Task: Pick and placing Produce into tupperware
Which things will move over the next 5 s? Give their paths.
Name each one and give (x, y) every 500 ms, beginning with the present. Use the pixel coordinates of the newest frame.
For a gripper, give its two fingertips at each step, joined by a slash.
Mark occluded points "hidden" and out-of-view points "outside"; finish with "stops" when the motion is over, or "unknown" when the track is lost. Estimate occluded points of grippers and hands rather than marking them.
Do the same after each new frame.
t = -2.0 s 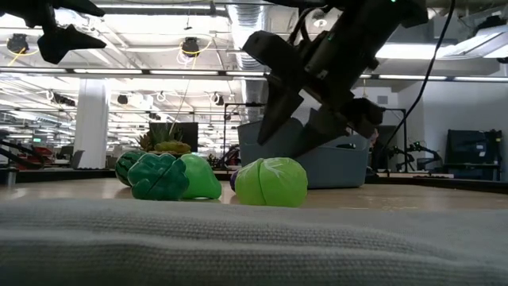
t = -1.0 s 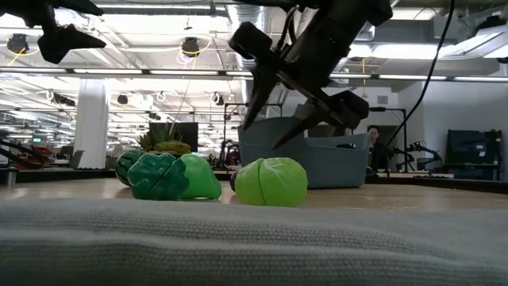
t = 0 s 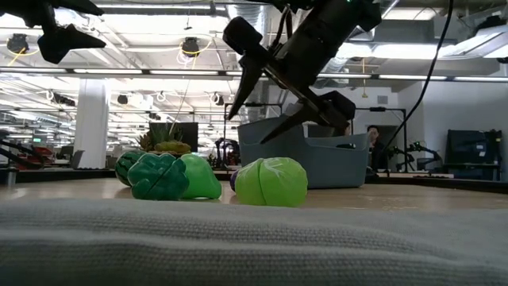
robot's left gripper: (107, 45)/(104, 17) (105, 44)/(101, 14) (104, 45)/(98, 17) (100, 43)/(90, 12) (98, 44)/(85, 13) (98, 44)/(85, 13) (98, 44)/(85, 13) (98, 44)/(86, 14) stops
robot's right gripper: (230, 119)/(261, 143) (235, 123)/(275, 151) (231, 107)/(269, 131) (222, 144)/(268, 155) (226, 146)/(272, 156) (241, 151)/(284, 157) (230, 148)/(272, 157) (232, 151)/(273, 158) (232, 151)/(272, 157) (249, 154)/(289, 158) (242, 153)/(282, 158)

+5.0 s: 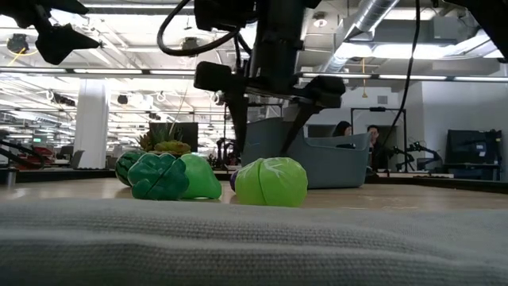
robot's right gripper: (242, 153)/(282, 158) (238, 157)/(276, 161) (248, 172)/(288, 174) (243, 172)/(282, 175) (245, 173)/(283, 174) (244, 172)/(285, 175) (240, 171)/(279, 175) (246, 188)/(287, 191) (237, 185)/(275, 188) stops

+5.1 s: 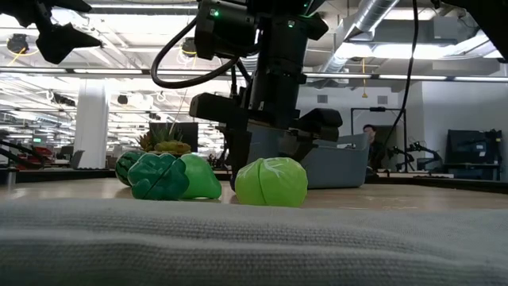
purple toy eggplant: (247, 181) (247, 181) (247, 181) (247, 181) (247, 180) (247, 179) (247, 175) (249, 155) (256, 110) (274, 109) (291, 109)
robot's right gripper: (238, 186)/(277, 189) (238, 186)/(277, 189) (238, 186)/(277, 189) (247, 187)/(268, 189) (250, 185)/(265, 187) (249, 185)/(264, 187) (249, 182)/(265, 184) (252, 162)/(267, 164) (253, 110)/(267, 114) (286, 90)/(298, 92) (304, 98)/(314, 98)

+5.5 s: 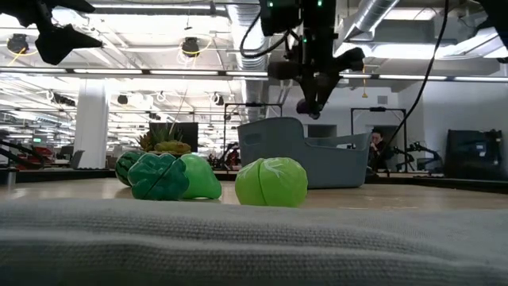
robot's left gripper: (102, 44)/(95, 13) (102, 45)/(96, 14) (104, 46)/(100, 16) (105, 47)/(104, 19) (106, 48)/(104, 19) (106, 48)/(104, 19) (105, 47)/(103, 20) (104, 52)/(102, 26) (95, 48)/(79, 17) (117, 58)/(98, 26) (116, 110)/(87, 75)
robot's right gripper: (312, 110)/(320, 109) (313, 122)/(321, 122) (318, 152)/(326, 152) (315, 156)/(323, 155) (309, 156)/(329, 155) (304, 131)/(323, 130) (320, 80)/(341, 83) (332, 49)/(357, 67) (358, 42)/(382, 68) (418, 43)/(438, 57) (446, 20)/(461, 42)

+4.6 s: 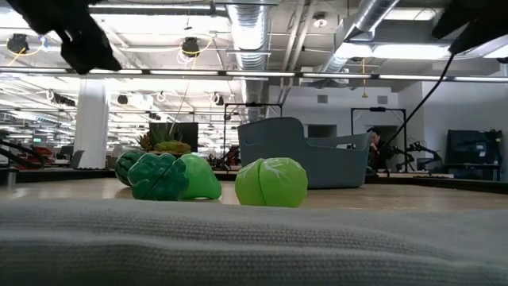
striped toy watermelon: (133, 168) (133, 168) (133, 168) (133, 168) (133, 168) (133, 168) (135, 168) (137, 168) (143, 167) (148, 167) (154, 166)
robot's left gripper: (121, 67)/(102, 36) (120, 111)/(93, 79) (112, 115)/(117, 119) (114, 131)/(113, 139) (127, 144)/(124, 148) (135, 147)/(131, 148) (139, 156)/(137, 155) (147, 166)/(145, 163) (151, 164)/(148, 160) (156, 162)/(153, 155) (159, 180)/(155, 176)
robot's right gripper: (432, 38)/(450, 52) (446, 19)/(461, 42) (439, 23)/(455, 44) (429, 28)/(445, 46) (428, 29)/(444, 47) (427, 28)/(444, 47) (428, 28)/(444, 47) (429, 28)/(446, 47) (434, 30)/(449, 48) stops

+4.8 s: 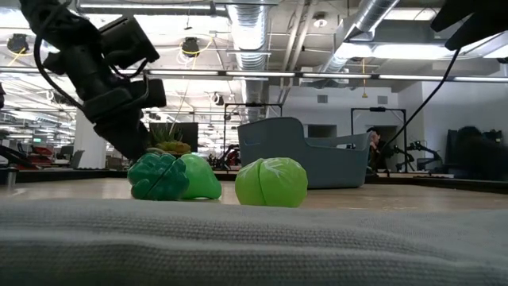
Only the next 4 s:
striped toy watermelon: (152, 166) hidden hidden hidden (145, 168) (151, 166) (158, 160) (181, 137) (218, 94)
robot's left gripper: (153, 171)/(148, 167) (167, 182)/(166, 177) (188, 165)/(192, 157) (184, 168)/(188, 161) (167, 181)/(167, 179) (164, 183)/(164, 181) (170, 179)/(171, 176) (194, 158)/(196, 150) (241, 100)/(245, 90)
robot's right gripper: (434, 29)/(449, 48) (447, 27)/(460, 48) stops

